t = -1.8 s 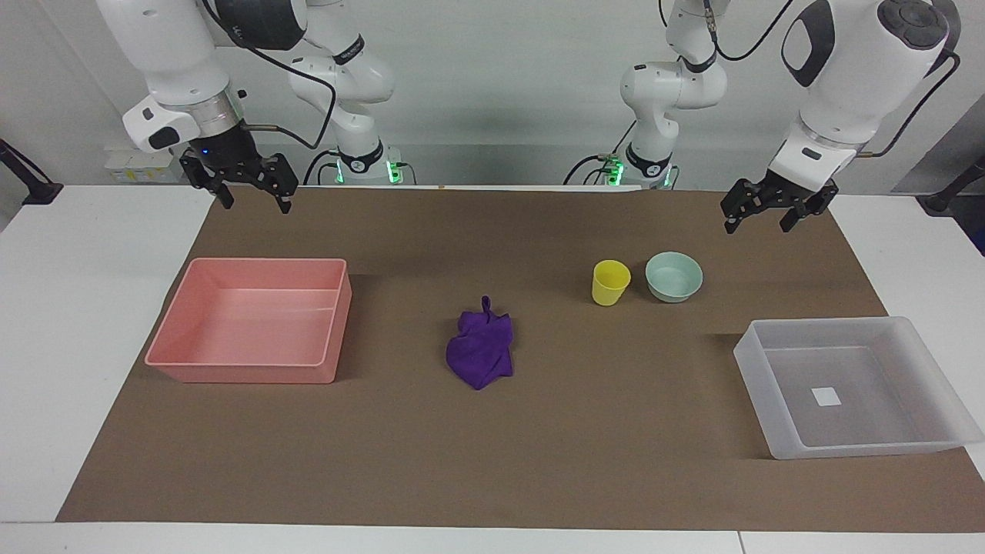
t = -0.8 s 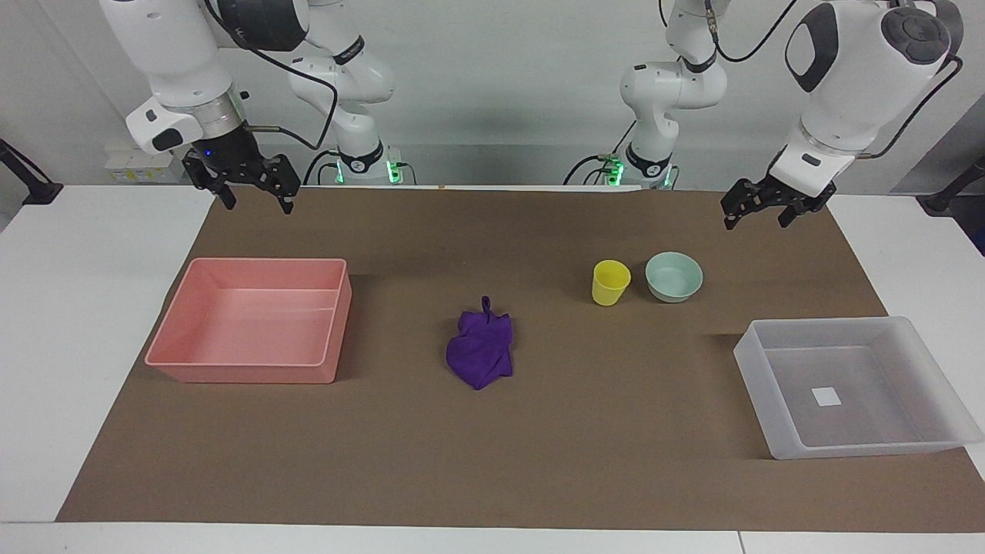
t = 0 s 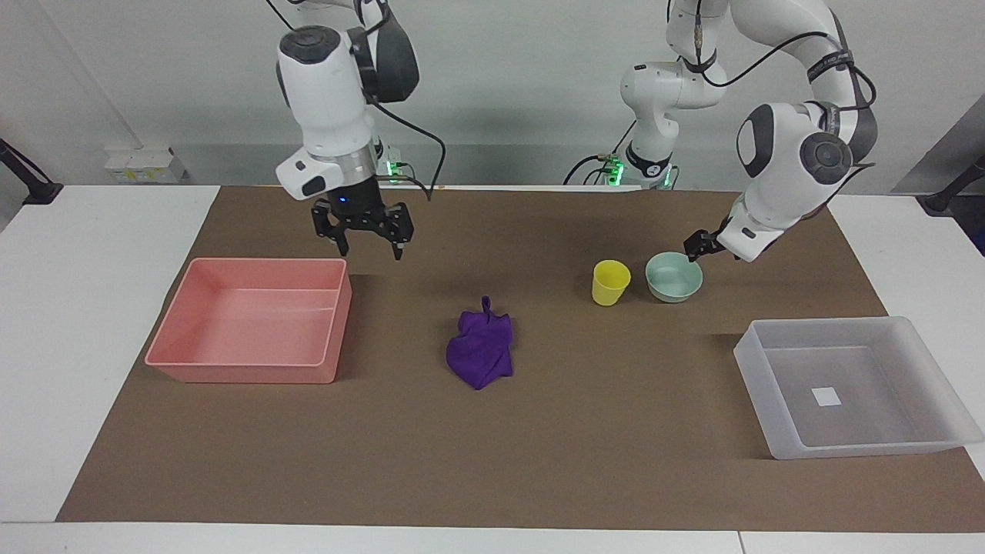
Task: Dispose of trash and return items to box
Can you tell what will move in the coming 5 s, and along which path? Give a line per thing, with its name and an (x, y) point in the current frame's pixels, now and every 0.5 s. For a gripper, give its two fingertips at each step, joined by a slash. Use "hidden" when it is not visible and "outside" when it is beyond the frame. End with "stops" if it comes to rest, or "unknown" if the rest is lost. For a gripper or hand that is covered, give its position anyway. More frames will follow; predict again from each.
purple cloth: (480, 348) (480, 348) (480, 348) (477, 354) (426, 316) (369, 272) (280, 241) (245, 269) (233, 297) (268, 315) (268, 315)
pale green bowl: (673, 277) (673, 277) (672, 275) (693, 264) (777, 296) (854, 335) (841, 381) (830, 391) (825, 399) stops
robot's left gripper: (693, 259)/(735, 256) (670, 271)/(707, 269) (680, 274)/(691, 273) (714, 267)/(716, 267) (808, 278)/(810, 278) (873, 330)/(874, 330) (857, 376)/(858, 375) (835, 386)/(845, 381) (849, 387)/(883, 370) (759, 300)/(804, 291) (645, 281)/(688, 281)
robot's right gripper: (346, 253)/(395, 256) (424, 313)/(470, 312) (465, 337)/(507, 333) (468, 344)/(482, 343) (453, 313)/(457, 313) (368, 254)/(373, 255) (274, 220)/(279, 221) (199, 242)/(203, 243) (232, 289)/(236, 290) (256, 308)/(278, 311) (254, 299)/(299, 307)

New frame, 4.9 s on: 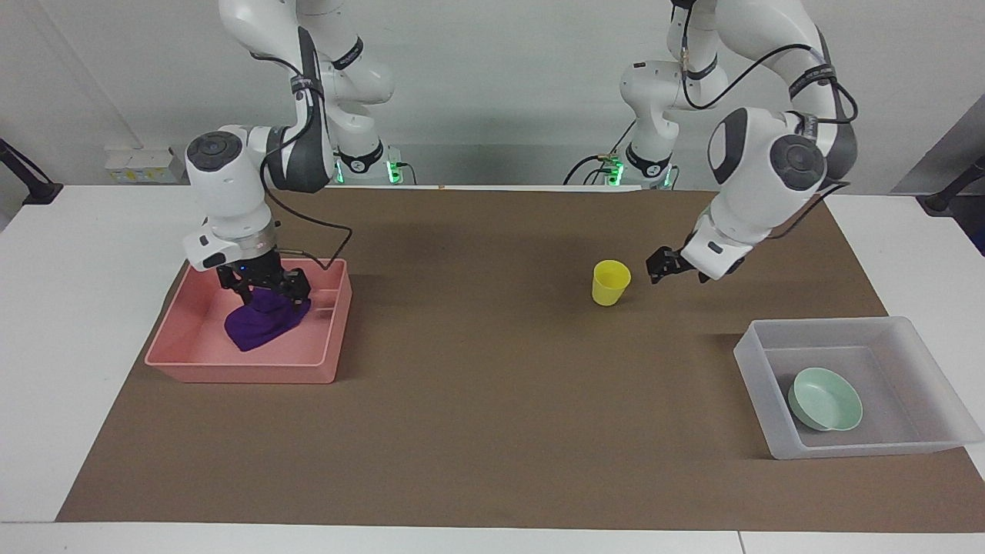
yellow cup: (611, 282) (611, 282) (612, 282) (636, 274) (736, 291) (831, 322) (838, 360) (824, 378) stops
robot's left gripper: (655, 281)/(699, 280) (610, 281)/(649, 282) (619, 286)/(633, 287) (639, 279)/(640, 279) (752, 288)/(753, 287) (856, 307)/(857, 306) (854, 362)/(855, 362) (833, 376)/(834, 376) (834, 381)/(848, 375) (850, 347)/(890, 335) (762, 270)/(813, 265)
robot's right gripper: (251, 302)/(296, 309) (271, 272)/(318, 284) (241, 212)/(293, 222) (209, 182)/(264, 190) (204, 187)/(260, 191) (215, 191)/(271, 193) stops

